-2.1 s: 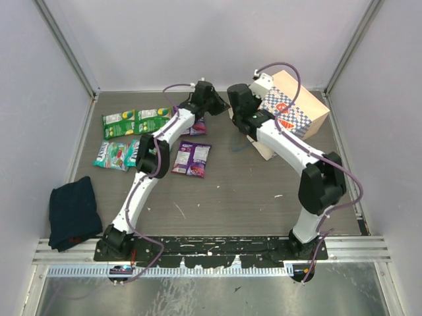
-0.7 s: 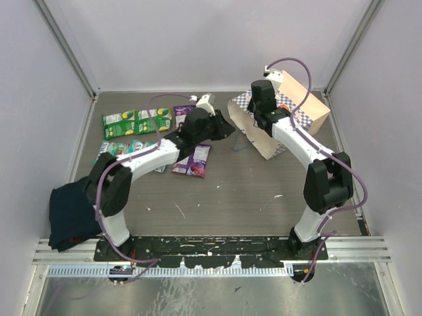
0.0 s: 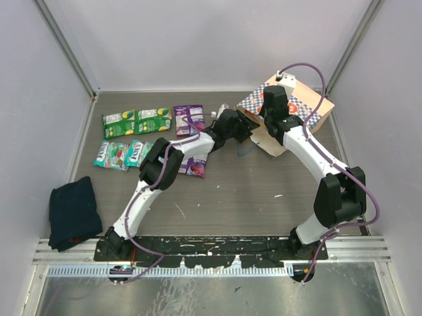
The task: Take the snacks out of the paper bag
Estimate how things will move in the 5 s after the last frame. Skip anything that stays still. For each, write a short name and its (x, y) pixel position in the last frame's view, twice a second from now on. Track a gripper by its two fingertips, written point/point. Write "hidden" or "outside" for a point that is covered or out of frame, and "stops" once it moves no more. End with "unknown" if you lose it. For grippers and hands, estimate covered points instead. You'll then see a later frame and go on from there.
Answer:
checkered paper bag: (286, 113) (285, 114) (284, 119) (283, 126) (284, 128) (285, 129) (286, 129) (287, 129) (304, 126) (307, 126) (309, 125)
orange Fox's candy packet: hidden hidden hidden hidden hidden hidden hidden (235, 138) (221, 124) (226, 117) (228, 122)
robot's left gripper: (252, 133)/(258, 125) (249, 130)/(256, 122) (247, 131)/(254, 123) (247, 132)/(253, 125) (256, 140)/(264, 135) (262, 138)/(262, 138) (246, 141)/(247, 141) (229, 141)/(230, 141) (211, 121)/(211, 121) (219, 120)/(222, 120) (194, 107)/(213, 109)
robot's right gripper: (271, 106)/(271, 106) (262, 110)/(263, 110) (239, 116)/(240, 116) (231, 118)/(232, 118) (233, 114)/(234, 114) (231, 116)/(232, 116) (253, 107)/(253, 107) (282, 108)/(282, 108) (302, 109)/(302, 109) (301, 112)/(301, 112) (297, 112)/(298, 112)

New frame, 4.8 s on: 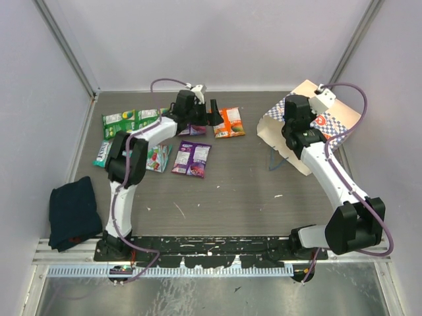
checkered paper bag: (307, 126) (312, 122) (285, 135) (284, 136) (283, 136) (282, 137) (282, 137) (281, 138) (279, 141) (290, 135) (276, 127)
orange Fox's candy packet: hidden hidden hidden hidden hidden hidden hidden hidden hidden (193, 140) (171, 173)
robot's left gripper: (206, 120)/(223, 120) (161, 103)/(184, 99) (204, 131)/(220, 127) (219, 139)/(234, 133) (241, 142)/(258, 137) (261, 144)/(278, 141) (260, 152)/(279, 151) (274, 151)/(278, 151) (251, 154)/(251, 154) (208, 122)/(209, 122) (199, 122)/(200, 122)
robot's right gripper: (299, 112)/(299, 112) (274, 112)/(274, 112) (243, 107)/(243, 108) (242, 106)/(243, 106) (244, 107)/(245, 107) (241, 109)/(242, 109) (243, 109)/(244, 110) (241, 111)/(241, 111) (261, 107)/(262, 107) (279, 93)/(280, 93) (301, 64)/(302, 65)

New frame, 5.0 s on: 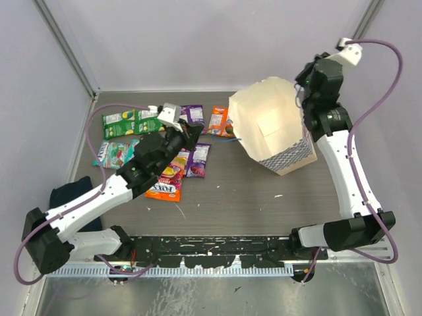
checkered paper bag: (274, 126) (300, 132) (308, 132) (311, 131) (313, 132) (314, 132) (314, 132) (314, 132) (310, 131) (306, 132) (307, 103)
robot's left gripper: (202, 124)/(202, 124) (198, 126)/(198, 127) (206, 131)/(207, 131) (190, 128)/(192, 128) (150, 136)/(172, 132) (142, 150)/(165, 145) (144, 156)/(166, 152) (152, 168)/(173, 165) (158, 173)/(177, 171) (159, 173)/(178, 170) (159, 166)/(178, 163)
robot's right gripper: (310, 65)/(310, 66) (352, 102)/(352, 102) (350, 70)/(356, 79) (309, 52)/(335, 65) (254, 100)/(281, 102) (253, 117)/(279, 116) (261, 79)/(291, 77) (274, 108)/(301, 108) (269, 121)/(287, 121) (277, 117)/(280, 117) (284, 78)/(285, 78)

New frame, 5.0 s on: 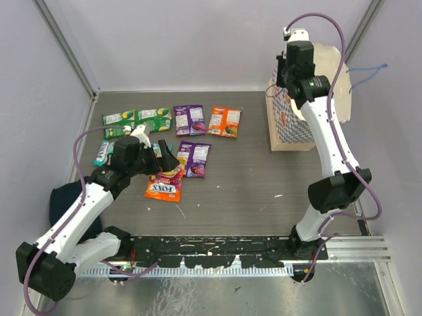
checkered paper bag: (307, 100) (302, 92) (319, 93) (321, 97) (316, 100) stops
orange Fox's candy packet: (166, 178) (166, 178) (166, 178) (166, 178) (166, 178) (166, 178) (166, 178) (165, 178) (165, 178) (173, 174) (224, 142)
robot's left gripper: (159, 164)/(178, 162) (158, 165)/(178, 162) (158, 162)/(179, 160) (159, 161)/(179, 158) (144, 161)/(166, 154) (132, 173)/(154, 165) (141, 181)/(161, 175) (144, 181)/(162, 177) (146, 183)/(163, 179) (151, 178)/(164, 173) (164, 149)/(177, 144)
robot's right gripper: (284, 76)/(285, 76) (286, 66)/(286, 65) (306, 65)/(307, 64) (309, 70)/(315, 68) (306, 51)/(335, 51) (236, 81)/(263, 83) (186, 177)/(202, 172) (178, 196)/(188, 194) (170, 188)/(179, 187) (177, 187)/(177, 187) (226, 150)/(227, 149)

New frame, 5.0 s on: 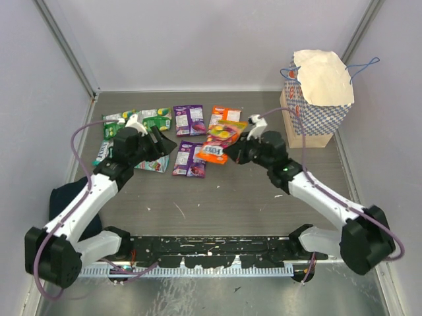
checkered paper bag: (316, 99) (316, 99) (316, 99) (316, 99) (317, 99) (317, 99) (310, 104) (310, 105) (311, 105) stops
orange Fox's candy packet: (222, 142) (250, 150) (262, 162) (253, 154) (257, 153) (259, 153) (251, 158) stops
robot's left gripper: (163, 149)/(176, 144) (191, 145)/(205, 141) (203, 149)/(217, 146) (218, 157)/(233, 157) (231, 159)/(243, 159) (237, 156)/(248, 156) (234, 152)/(245, 151) (223, 142)/(236, 141) (199, 116)/(209, 114) (206, 123)/(213, 122) (209, 122)/(218, 121)
robot's right gripper: (223, 150)/(224, 150) (258, 158)/(258, 159) (260, 162)/(263, 168) (241, 153)/(260, 166) (262, 144)/(279, 150) (257, 142)/(271, 146) (252, 157)/(266, 161) (244, 132)/(262, 136) (228, 124)/(241, 126) (231, 126)/(237, 128) (236, 124)/(236, 124)

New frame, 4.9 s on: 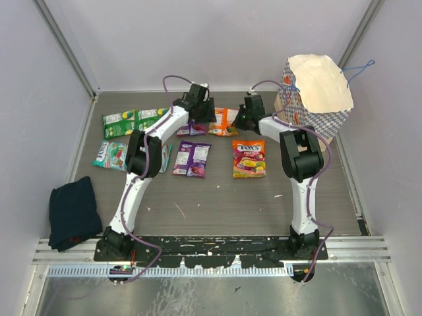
orange Fox's candy packet: (224, 122) (255, 96) (255, 103) (244, 112) (236, 120) (234, 124) (241, 125) (250, 124) stops
purple candy packet: (190, 120) (190, 120) (190, 120) (190, 120) (190, 120) (190, 120) (190, 120) (190, 120) (189, 120) (181, 115) (186, 116)
robot's left gripper: (208, 122)/(217, 121) (206, 126)/(216, 125) (192, 128)/(202, 125) (184, 124)/(195, 121) (178, 124)/(189, 121) (168, 127)/(182, 126) (170, 133)/(183, 131) (174, 127)/(182, 123) (180, 125)/(183, 122) (173, 112)/(173, 112) (178, 101)/(178, 101)
robot's right gripper: (233, 125)/(233, 125) (258, 98)/(258, 98) (256, 117)/(256, 117) (229, 121)/(242, 111) (216, 110)/(233, 106) (220, 124)/(238, 122) (236, 123)/(254, 122) (237, 124)/(256, 123) (239, 116)/(258, 115) (240, 121)/(259, 120) (239, 119)/(258, 119)

